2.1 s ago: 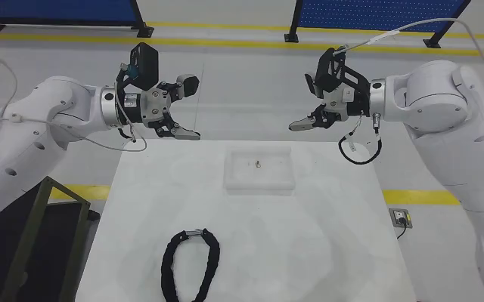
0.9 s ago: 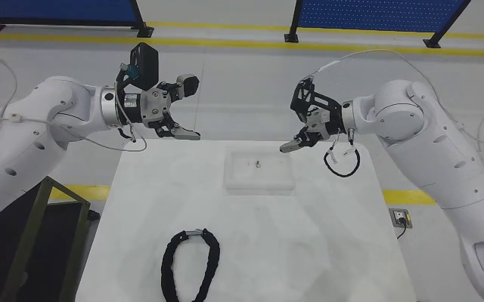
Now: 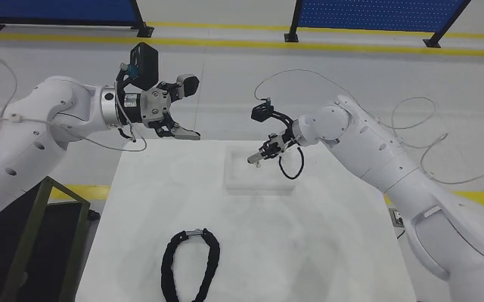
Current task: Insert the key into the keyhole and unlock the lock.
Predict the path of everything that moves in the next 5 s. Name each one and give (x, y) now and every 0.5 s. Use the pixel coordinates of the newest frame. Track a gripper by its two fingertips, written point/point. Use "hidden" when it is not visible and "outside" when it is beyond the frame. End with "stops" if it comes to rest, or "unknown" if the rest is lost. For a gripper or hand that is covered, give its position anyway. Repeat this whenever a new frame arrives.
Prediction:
robot's right gripper: (248, 162)/(269, 144) (234, 159)/(264, 149) (232, 163)/(266, 154) (232, 163)/(266, 154) (234, 167)/(268, 158) (235, 172)/(269, 164) (247, 167)/(264, 164) (250, 166)/(261, 165) (255, 167)/(255, 167) (256, 163)/(257, 163) (264, 162)/(265, 162)

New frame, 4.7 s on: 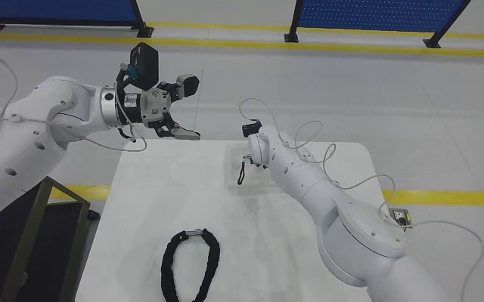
small metal key: hidden hidden hidden hidden hidden (256, 161) (256, 165) (271, 168) (278, 169) (279, 181) (287, 197)
white rectangular tray: (260, 169) (265, 170) (271, 168) (277, 165) (273, 166) stops
robot's left gripper: (197, 80)/(202, 138) (197, 80)/(202, 138) (197, 80)/(202, 138) (197, 80)/(202, 138) (197, 80)/(202, 138) (197, 80)/(202, 138) (197, 80)/(202, 138) (197, 80)/(202, 138) (197, 80)/(202, 138) (195, 92)/(200, 147) (194, 140)/(195, 189)
robot's right gripper: (259, 162)/(260, 162) (266, 163)/(267, 163) (271, 158)/(271, 158) (273, 165)/(273, 165) (269, 160)/(269, 160) (258, 165)/(259, 165) (259, 169)/(259, 168) (278, 174)/(279, 174) (281, 174)/(281, 174) (281, 185)/(281, 185) (292, 204)/(292, 203)

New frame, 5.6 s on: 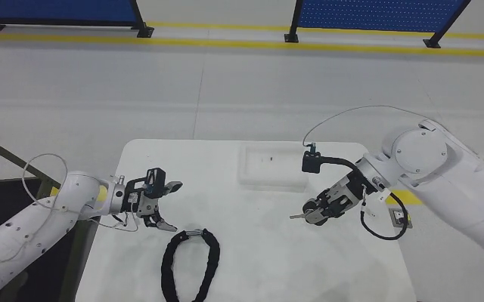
small metal key: (299, 217) (299, 217) (299, 217) (299, 217) (299, 217) (299, 217) (299, 217) (293, 223) (299, 197) (299, 197) (290, 209)
black chain lock: (191, 267) (191, 267) (191, 267) (191, 267) (191, 267) (191, 267) (194, 266) (206, 254) (233, 226) (226, 236) (240, 230)
robot's left gripper: (181, 183)/(177, 230) (183, 189)/(179, 236) (183, 200)/(180, 245) (190, 210)/(186, 254) (192, 213)/(188, 257) (195, 228)/(195, 234) (202, 226)/(202, 227) (219, 222)/(219, 223) (233, 213)/(233, 214) (235, 211)/(235, 212) (248, 206)/(248, 207)
robot's right gripper: (306, 221)/(306, 221) (306, 221)/(306, 221) (306, 221)/(306, 221) (306, 221)/(306, 221) (306, 221)/(306, 221) (306, 221)/(306, 221) (306, 221)/(306, 221) (301, 228)/(301, 228) (304, 204)/(305, 204) (304, 204)/(305, 204) (296, 215)/(296, 215)

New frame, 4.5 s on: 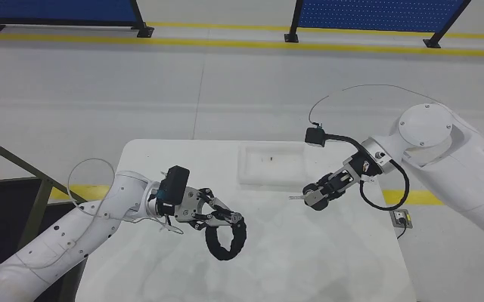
small metal key: (299, 197) (290, 209) (287, 211) (288, 216) (288, 220) (290, 232) (285, 231) (281, 235) (278, 234) (277, 231) (276, 228)
black chain lock: (226, 236) (240, 230) (265, 222) (264, 223) (262, 223) (264, 220) (260, 236) (265, 236) (266, 233) (265, 228) (263, 223)
robot's left gripper: (235, 211)/(235, 212) (248, 206)/(248, 207) (275, 206)/(275, 207) (275, 204)/(275, 205) (274, 202)/(274, 203) (273, 201)/(273, 202) (277, 217)/(277, 218) (281, 218)/(281, 219) (282, 221)/(282, 221) (277, 211)/(277, 211) (275, 204)/(275, 204)
robot's right gripper: (304, 204)/(305, 204) (296, 215)/(296, 215) (294, 218)/(294, 218) (294, 217)/(295, 217) (294, 226)/(294, 226) (295, 238)/(295, 238) (290, 237)/(291, 236) (288, 241)/(288, 240) (285, 242)/(285, 242) (281, 238)/(282, 238) (280, 235)/(281, 235)

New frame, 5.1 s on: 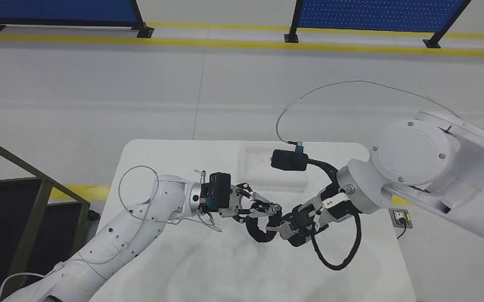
small metal key: (277, 229) (275, 229) (278, 224) (282, 218) (285, 217) (284, 217) (284, 217) (283, 217) (282, 216) (280, 219) (278, 220)
robot's right gripper: (280, 235)/(281, 235) (277, 237)/(277, 237) (279, 230)/(280, 231) (284, 222)/(285, 222) (287, 220)/(288, 220) (288, 219)/(289, 219) (285, 221)/(286, 220) (284, 220)/(285, 220) (283, 220)/(284, 220) (282, 220)/(283, 220) (277, 224)/(277, 224)

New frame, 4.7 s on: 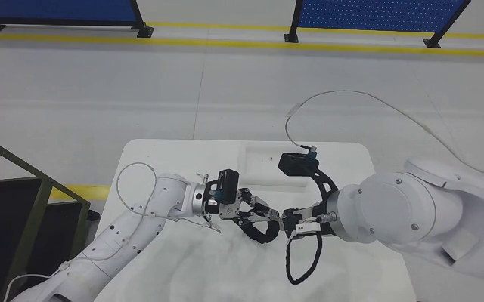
small metal key: (278, 220) (277, 220) (277, 220) (278, 220) (280, 220) (283, 219) (283, 219) (282, 218) (278, 218) (272, 217) (269, 214)
robot's right gripper: (279, 225)/(280, 225) (277, 224)/(278, 224) (277, 230)/(278, 230) (279, 229)/(280, 229) (282, 223)/(282, 223) (284, 225)/(285, 225) (284, 224)/(284, 224) (283, 222)/(284, 222) (281, 220)/(282, 220) (269, 220)/(284, 218) (262, 225)/(306, 194)

